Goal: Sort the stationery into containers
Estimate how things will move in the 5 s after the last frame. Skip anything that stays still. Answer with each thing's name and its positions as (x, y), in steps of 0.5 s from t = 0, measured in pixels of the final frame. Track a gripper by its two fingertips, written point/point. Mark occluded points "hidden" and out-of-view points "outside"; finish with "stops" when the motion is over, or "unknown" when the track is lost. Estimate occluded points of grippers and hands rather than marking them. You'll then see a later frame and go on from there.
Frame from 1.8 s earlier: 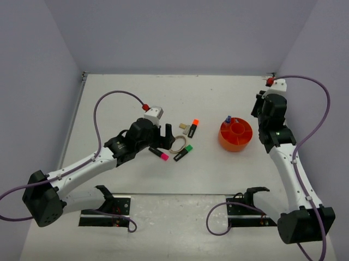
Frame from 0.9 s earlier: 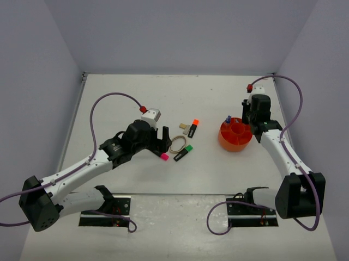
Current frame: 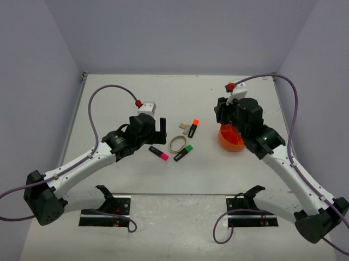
orange-capped highlighter: (193, 128) (193, 128) (193, 128) (193, 128) (194, 129) (199, 126) (215, 116) (234, 113) hidden hidden hidden
robot's left gripper: (146, 133)/(166, 134) (135, 126)/(156, 127) (127, 138)/(147, 141) (129, 137)/(149, 141) (129, 137)/(150, 141) stops
robot's right gripper: (216, 108)/(223, 106) (183, 125)/(200, 120) (183, 114)/(200, 116) (190, 121)/(201, 123) (193, 125)/(201, 127) (194, 125)/(198, 126) (207, 103)/(212, 104) (239, 107)/(243, 108) (242, 112)/(246, 113) (242, 116)/(246, 118) (238, 115)/(251, 120)

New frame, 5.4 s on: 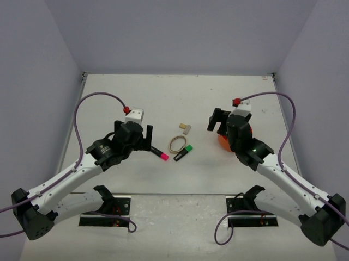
robot's left gripper: (128, 136)/(148, 139) (117, 134)/(138, 133) (118, 134)/(140, 134) stops
robot's right gripper: (211, 118)/(231, 121) (182, 145)/(200, 149) (182, 147)/(194, 153) (190, 147)/(200, 153) (187, 146)/(197, 151) (185, 147)/(193, 152) (187, 148)/(190, 150) (210, 125)/(214, 127) (258, 113)/(262, 116) (248, 110)/(252, 112) (242, 115)/(246, 117)

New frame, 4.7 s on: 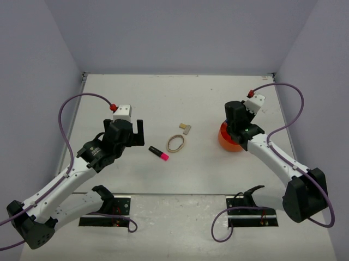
pink-capped highlighter: (159, 153) (159, 153) (159, 153) (159, 153) (158, 154) (157, 153) (164, 142) (170, 136) (195, 130) (221, 131) (240, 132)
robot's left gripper: (120, 133)/(141, 133) (121, 133)/(142, 134) (129, 140)/(149, 137) (145, 153)/(161, 143) (156, 154)/(159, 152) (156, 150)/(159, 147) (163, 142)/(166, 139) (161, 143)/(170, 135) (141, 125)/(158, 117) (125, 128)/(146, 127) (122, 134)/(143, 135)
robot's right gripper: (242, 113)/(246, 115) (241, 116)/(247, 120) (239, 109)/(256, 120) (225, 112)/(244, 119) (219, 118)/(237, 122) (181, 154)/(192, 150) (165, 152)/(171, 151) (168, 148)/(170, 148) (212, 132)/(214, 132) (236, 129)/(239, 129) (238, 138)/(241, 138)

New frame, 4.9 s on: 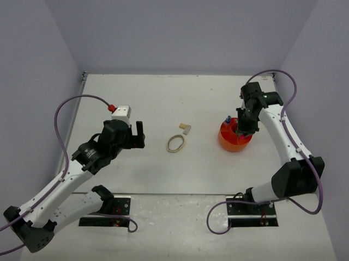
pink-capped highlighter: (240, 132) (239, 132) (238, 131) (238, 130) (237, 128) (236, 127) (236, 126) (236, 126) hidden hidden hidden
robot's left gripper: (123, 135)/(144, 136) (121, 132)/(142, 133) (121, 133)/(142, 134) (121, 133)/(142, 134) (120, 133)/(141, 134) (120, 133)/(141, 134) (121, 133)/(141, 134) (141, 137)/(160, 139) (157, 141)/(171, 144) (165, 144)/(165, 144) (176, 136)/(176, 136)
robot's right gripper: (240, 136)/(242, 136) (237, 139)/(239, 139) (238, 134)/(240, 134) (237, 136)/(240, 136) (237, 137)/(240, 137) (231, 132)/(246, 133) (232, 115)/(254, 116) (220, 123)/(239, 125) (212, 129)/(227, 126) (209, 133)/(224, 129) (197, 135)/(207, 134)

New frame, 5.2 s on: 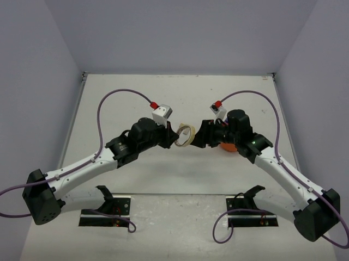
beige tape ring: (185, 136) (187, 137) (190, 141) (198, 140) (249, 129) (248, 137) (245, 139) (245, 139) (244, 139) (244, 139) hidden
robot's left gripper: (178, 136)/(178, 136) (180, 137)/(180, 137) (182, 141)/(183, 141) (168, 133)/(185, 140) (136, 126)/(158, 129) (133, 134)/(154, 138) (133, 134)/(154, 138) (135, 134)/(156, 138) (146, 138)/(166, 141) (178, 132)/(192, 135) (181, 133)/(188, 135)
robot's right gripper: (189, 142)/(197, 140) (199, 131)/(209, 131) (193, 133)/(199, 134) (200, 136)/(203, 136) (253, 127)/(256, 129) (252, 133)/(255, 135) (249, 134)/(251, 136) (249, 133)/(254, 137) (239, 125)/(255, 134) (223, 129)/(238, 131) (218, 132)/(232, 132)

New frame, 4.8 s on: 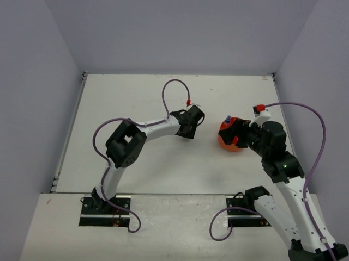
robot's left gripper: (182, 134)/(189, 136) (183, 133)/(186, 134) (186, 136)/(188, 137) (203, 132)/(205, 135) (219, 128)/(220, 131) (224, 129)/(224, 132) (227, 131)/(227, 134) (227, 129)/(227, 136) (214, 106)/(223, 124) (174, 98)/(191, 103) (175, 120)/(189, 126)
robot's right gripper: (220, 132)/(234, 132) (218, 132)/(231, 132) (218, 132)/(231, 132) (227, 127)/(242, 127) (236, 128)/(251, 128) (242, 131)/(257, 131) (244, 131)/(260, 131) (244, 131)/(260, 131) (244, 131)/(260, 131) (243, 131)/(259, 131) (240, 131)/(255, 131)

